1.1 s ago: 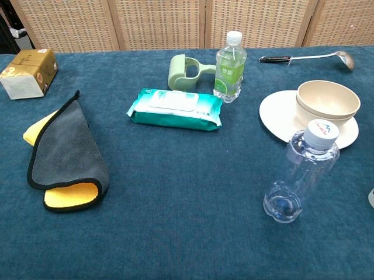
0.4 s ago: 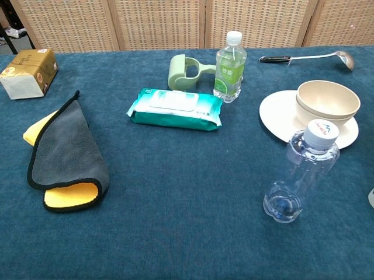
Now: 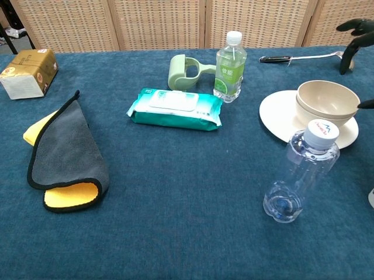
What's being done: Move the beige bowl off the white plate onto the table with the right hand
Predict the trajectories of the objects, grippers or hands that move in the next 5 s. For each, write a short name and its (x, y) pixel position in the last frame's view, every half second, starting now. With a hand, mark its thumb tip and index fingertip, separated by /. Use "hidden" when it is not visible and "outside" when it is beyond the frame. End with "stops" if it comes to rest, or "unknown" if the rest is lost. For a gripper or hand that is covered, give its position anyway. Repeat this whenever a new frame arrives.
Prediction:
beige bowl: (327, 103) (327, 103) (327, 103) (327, 103) (324, 100) (322, 87) (325, 74) hidden hidden hidden hidden
beige bowl: (325, 109) (325, 109) (325, 109) (325, 109) (321, 108) (315, 107) stops
right robot hand: (358, 106)/(342, 73) (334, 108)/(328, 90) (337, 112)/(333, 103) (334, 117)/(331, 109) (331, 117)/(331, 111) (332, 108)/(335, 102) (336, 96)/(340, 89) outside outside outside outside

